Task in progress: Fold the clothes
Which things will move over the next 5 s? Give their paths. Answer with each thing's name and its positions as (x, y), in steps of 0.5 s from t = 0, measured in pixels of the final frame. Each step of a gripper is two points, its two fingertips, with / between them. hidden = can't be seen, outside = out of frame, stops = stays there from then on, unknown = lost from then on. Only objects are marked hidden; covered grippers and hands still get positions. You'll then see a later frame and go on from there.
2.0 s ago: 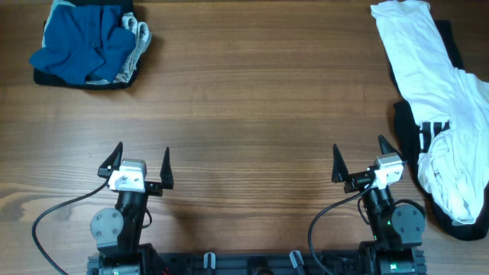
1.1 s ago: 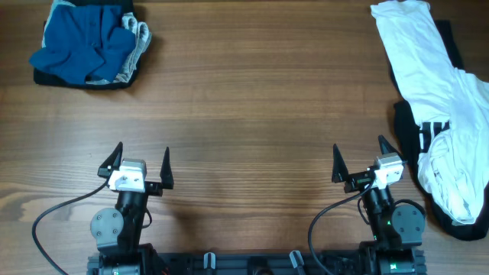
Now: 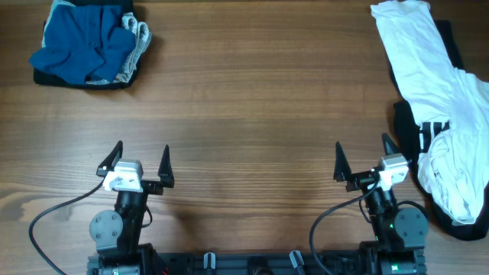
white t-shirt: (442, 105) (442, 105) (442, 105) (442, 105) (442, 105) (430, 99) (412, 88) (393, 78) (304, 89) (269, 93) (269, 93)
robot's left gripper: (123, 143)/(166, 148) (114, 127)/(158, 129) (118, 109)/(158, 104) (141, 119)/(174, 113) (141, 119)/(174, 113) (142, 119)/(175, 113) (142, 119)/(175, 112) (135, 105)/(170, 100) (88, 121)/(122, 104) (149, 83)/(184, 83) (260, 90)/(288, 104)
robot's right gripper: (339, 142)/(381, 134) (348, 109)/(395, 99) (330, 83)/(368, 79) (348, 92)/(383, 103) (453, 99)/(477, 126) (435, 125)/(450, 147) (433, 137)/(433, 137) (324, 86)/(324, 86) (224, 102)/(230, 101) (304, 58)/(339, 68) (366, 60)/(399, 78)

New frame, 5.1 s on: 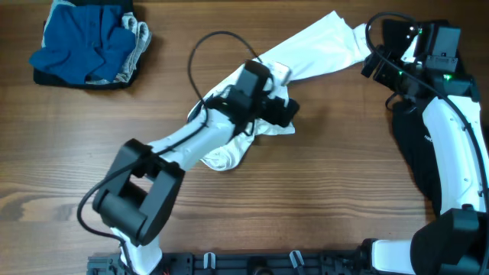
robot's left gripper: (271, 92)/(298, 107) (279, 100)/(301, 120) (275, 102)/(292, 117) (281, 108)/(283, 110) (283, 87)/(283, 87) (266, 84)/(266, 84) (269, 130)/(277, 137) (276, 131)/(293, 149) (272, 128)/(285, 141) (263, 131)/(268, 137) (260, 129)/(260, 129)

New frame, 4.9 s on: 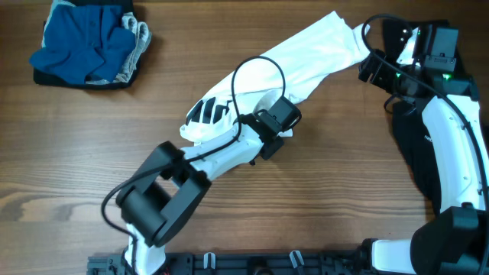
white t-shirt: (269, 92) (265, 97) (249, 121) (238, 141) (235, 144) (234, 144) (224, 140) (223, 140) (224, 140) (227, 137) (235, 133)
robot's left gripper: (260, 134)/(260, 134) (248, 98)/(248, 98) (215, 95)/(215, 95) (223, 93)/(223, 93) (212, 91)/(213, 91) (211, 90)/(211, 90) (180, 90)/(180, 90) (185, 87)/(185, 87) stops
robot's right gripper: (361, 66)/(393, 81) (359, 65)/(390, 80) (352, 77)/(379, 90) (291, 130)/(308, 134) (281, 142)/(296, 144) (290, 141)/(291, 141) (347, 92)/(347, 92) (287, 131)/(306, 134) (266, 154)/(284, 156) (280, 152)/(280, 152) (342, 105)/(342, 105)

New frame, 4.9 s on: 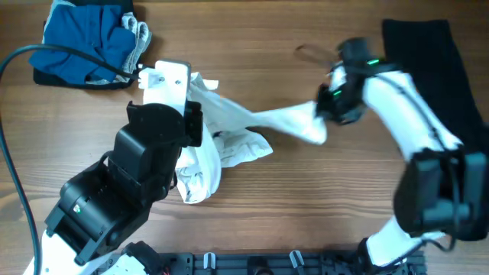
white t-shirt: (231, 134) (251, 128) (255, 130) (257, 134) (256, 135) (255, 135) (260, 130) (274, 116) (264, 126) (261, 134) (266, 137)
robot's left gripper: (184, 87)/(184, 87) (177, 89)/(177, 90) (184, 86)/(184, 86) (192, 81)/(192, 81) (205, 83)/(205, 83) (199, 81)/(199, 81) (198, 82)/(198, 82) (187, 77)/(187, 77) (149, 96)/(149, 96) (185, 90)/(186, 90) (204, 87)/(204, 87)
robot's right gripper: (318, 116)/(318, 116) (400, 117)/(401, 118) (398, 122)/(399, 122) (374, 123)/(374, 123) (347, 112)/(366, 122) (345, 134)/(362, 143) (358, 132)/(358, 132) (406, 96)/(406, 96) (408, 117)/(409, 117) (387, 110)/(387, 110) (348, 87)/(371, 96)

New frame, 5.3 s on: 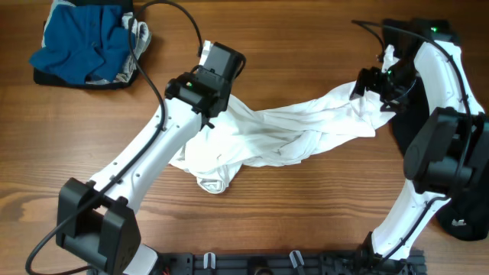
white t-shirt: (265, 137) (261, 137) (258, 137) (258, 137) (258, 137) (264, 125) (263, 102) (197, 98) (153, 110) (241, 80) (313, 113)
robot's left gripper: (203, 86)/(203, 86) (195, 85)/(195, 85) (195, 84)/(195, 84) (196, 83)/(196, 83) (194, 81)/(194, 81) (191, 73)/(191, 73) (169, 48)/(169, 48) (108, 39)/(109, 39) (133, 31)/(133, 31) outside (296, 60)/(296, 61)
robot's right gripper: (352, 98)/(380, 109) (355, 122)/(375, 128) (358, 135)/(372, 140) (362, 142)/(377, 148) (367, 145)/(368, 145) (378, 97)/(378, 97) (402, 52)/(403, 52) outside (482, 34)/(482, 34) (477, 29)/(477, 29) (487, 32)/(487, 32)

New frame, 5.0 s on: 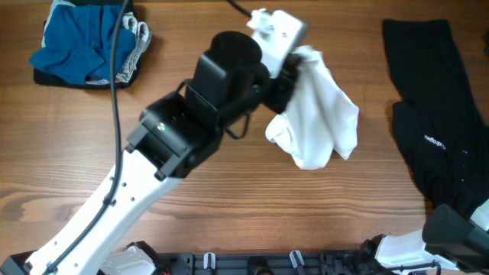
white t-shirt: (313, 113) (284, 105) (269, 102) (246, 98) (246, 98) (248, 100) (257, 106) (253, 106) (250, 104) stops
robot's left gripper: (296, 60)/(296, 61) (202, 43)/(202, 44) (160, 35)/(160, 35) (152, 31)/(152, 31) (152, 33)/(152, 33) (152, 37)/(152, 37) (152, 43)/(153, 43) (154, 49)/(154, 49) stops
robot's right gripper: (487, 32)/(487, 32) (400, 48)/(420, 55) (338, 105)/(355, 110) (297, 134)/(312, 137) (275, 140)/(298, 141) (301, 145)/(301, 145) (335, 154)/(335, 154) (325, 147)/(326, 147) (322, 125)/(345, 133) (314, 126)/(333, 130) (315, 131)/(330, 137)

